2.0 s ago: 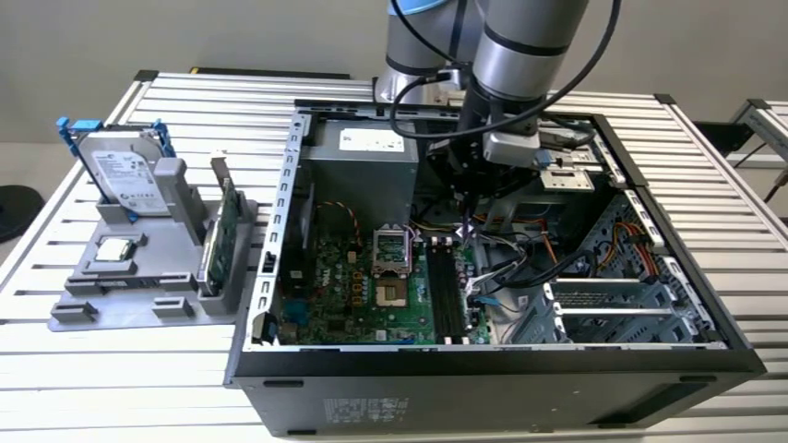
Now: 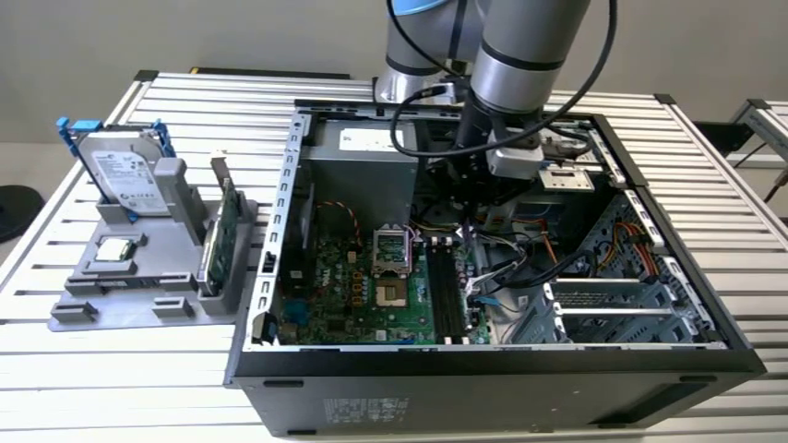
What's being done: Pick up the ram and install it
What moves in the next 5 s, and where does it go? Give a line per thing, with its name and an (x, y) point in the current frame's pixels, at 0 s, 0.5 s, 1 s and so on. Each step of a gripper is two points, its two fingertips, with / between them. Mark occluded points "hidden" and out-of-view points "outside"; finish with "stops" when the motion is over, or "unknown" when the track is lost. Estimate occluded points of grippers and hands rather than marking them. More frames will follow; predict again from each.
RAM stick: (467, 230) (468, 234) (469, 240) (469, 246) (469, 252) (468, 257) (468, 263) (468, 268) (466, 272) stops
gripper: (465, 220)/(465, 220) (465, 222)/(465, 222) (466, 229)/(466, 229) (465, 237)/(465, 237) (465, 243)/(465, 243) (465, 250)/(465, 250) (466, 257)/(466, 257) (466, 263)/(466, 263) (465, 267)/(465, 267) stops

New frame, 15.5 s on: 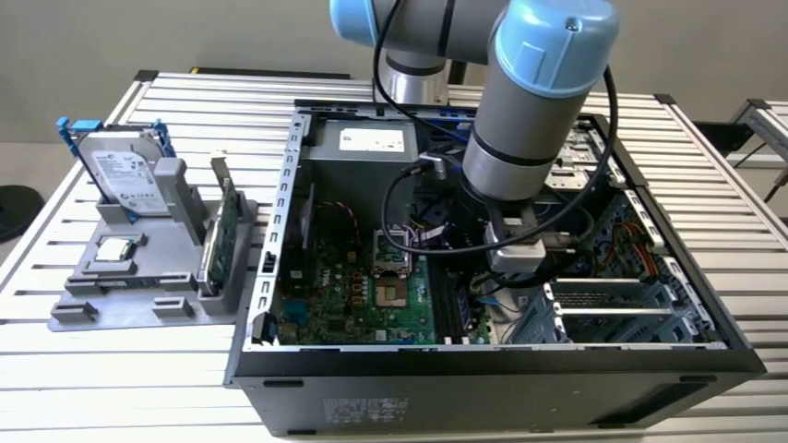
gripper: (460, 285)/(460, 285) (460, 284)/(460, 284) (460, 284)/(460, 284) (460, 284)/(460, 284) (460, 284)/(460, 284) (460, 284)/(460, 284) (460, 285)/(460, 285) (459, 286)/(459, 286) (459, 286)/(459, 286) (459, 286)/(459, 286) (427, 280)/(494, 281)

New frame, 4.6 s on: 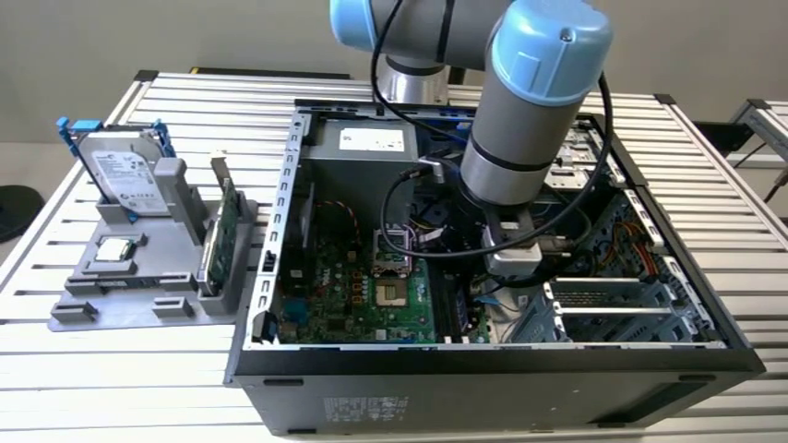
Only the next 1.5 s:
gripper: (454, 285)/(465, 285) (427, 280)/(494, 281) (428, 278)/(496, 278) (430, 269)/(499, 270)

